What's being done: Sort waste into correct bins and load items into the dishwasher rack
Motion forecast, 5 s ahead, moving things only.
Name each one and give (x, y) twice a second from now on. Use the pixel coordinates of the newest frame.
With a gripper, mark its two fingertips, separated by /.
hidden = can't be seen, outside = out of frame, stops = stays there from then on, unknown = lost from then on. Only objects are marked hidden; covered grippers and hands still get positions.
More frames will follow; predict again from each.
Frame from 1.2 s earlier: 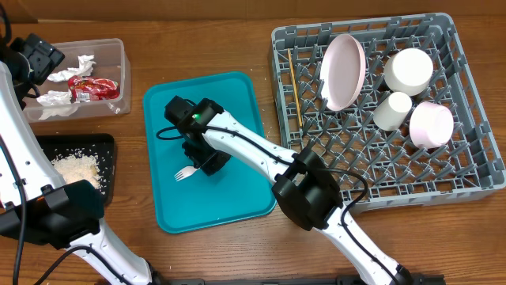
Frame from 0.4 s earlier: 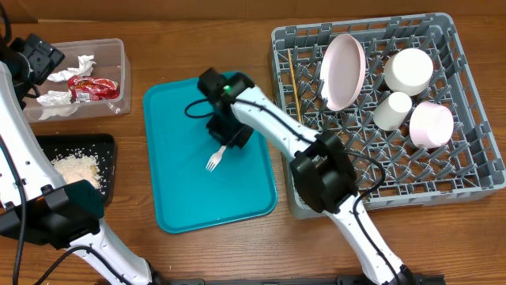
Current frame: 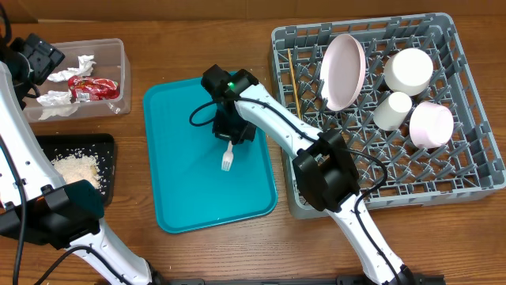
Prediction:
white plastic fork: (230, 143) (244, 120) (297, 66) (291, 109) (289, 118) stops
robot's right gripper: (233, 140)/(235, 141) (245, 115)/(247, 115) (297, 63)/(300, 63) (278, 77)/(311, 71) (290, 80)/(331, 79) (320, 106)/(371, 111) (376, 130)/(430, 138) (385, 129)/(434, 130) (358, 158)/(402, 149) (364, 157)/(405, 154) (361, 160)/(401, 159)

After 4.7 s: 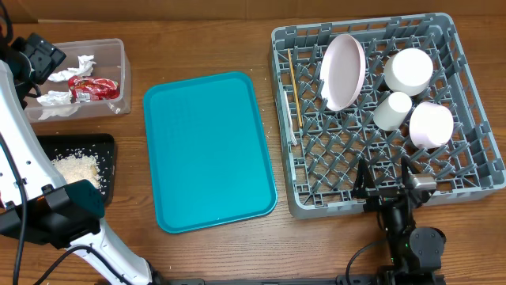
robot's left gripper: (26, 102)/(56, 64) (27, 102)/(56, 64) (24, 105)/(57, 69) (91, 97)/(141, 84) (112, 143)/(161, 141) (122, 165)/(165, 161) (126, 170)/(168, 166) stops

